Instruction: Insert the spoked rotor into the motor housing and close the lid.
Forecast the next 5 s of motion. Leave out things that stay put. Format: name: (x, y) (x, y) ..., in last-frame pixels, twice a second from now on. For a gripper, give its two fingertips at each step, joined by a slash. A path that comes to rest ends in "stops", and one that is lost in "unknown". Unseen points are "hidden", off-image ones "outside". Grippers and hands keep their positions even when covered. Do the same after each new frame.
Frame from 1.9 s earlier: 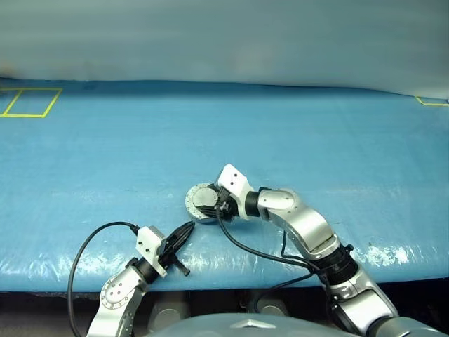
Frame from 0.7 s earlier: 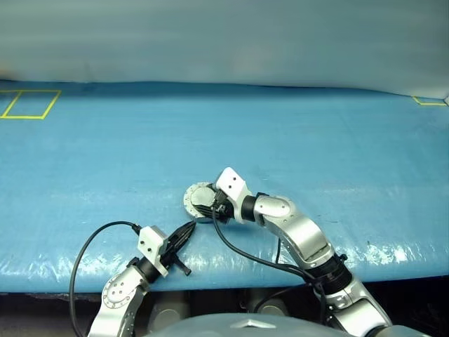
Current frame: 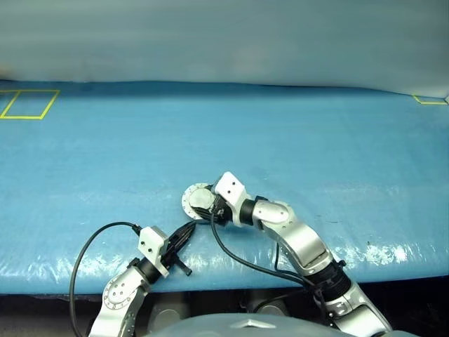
round gray motor housing: (202, 204) (203, 203) (203, 203) (203, 204) (204, 204) (206, 206) (202, 204) (201, 204) (199, 207) (193, 215) (191, 217)
left gripper: (194, 220)/(196, 223) (167, 178)/(169, 179) (179, 188)/(180, 190) (189, 194)/(189, 197) stops
right gripper: (192, 207)/(205, 187) (192, 207)/(205, 186) (192, 207)/(205, 186) (192, 207)/(205, 187) (193, 208)/(206, 188) (205, 219)/(220, 194) (212, 211)/(218, 212) (215, 204)/(218, 212) (210, 197)/(214, 208) (201, 205)/(206, 216) (197, 211)/(202, 221)

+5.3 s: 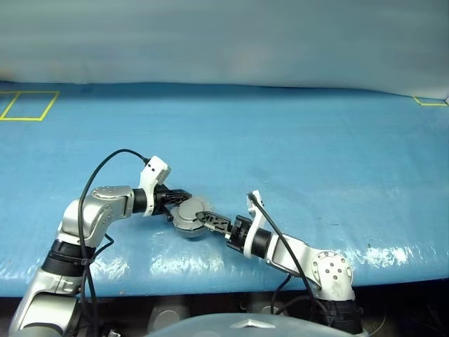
round gray motor housing: (192, 217) (189, 218) (198, 203) (209, 186) (214, 171) (195, 173) (190, 180) (182, 179) (163, 150) (155, 140) (153, 144)
left gripper: (192, 194)/(192, 197) (190, 193)/(190, 195) (185, 184)/(185, 191) (178, 174)/(179, 185) (174, 165)/(177, 181) (181, 168)/(187, 189) (183, 173)/(187, 192) (179, 170)/(181, 188) (162, 140)/(163, 157) (152, 137)/(152, 155) (144, 165)/(151, 181)
right gripper: (196, 214)/(201, 223) (199, 218)/(205, 227) (209, 203)/(213, 212) (222, 184)/(224, 194) (228, 168)/(229, 180) (210, 169)/(213, 182) (212, 175)/(216, 188) (216, 186)/(226, 193) (227, 203)/(251, 195) (226, 209)/(250, 199) (225, 211)/(249, 199)

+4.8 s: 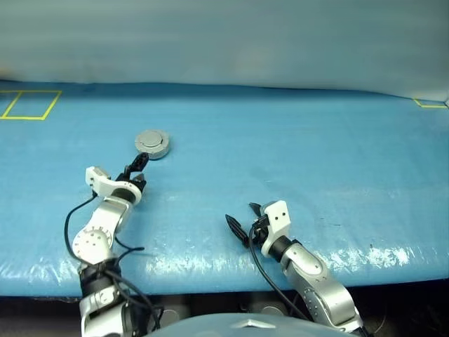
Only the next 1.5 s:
left gripper: (147, 153)/(143, 173) (141, 184)/(162, 193) (149, 195)/(169, 199) (158, 195)/(166, 197)
right gripper: (225, 214)/(248, 203) (226, 206)/(249, 193) (237, 203)/(251, 195) (246, 202)/(250, 200)

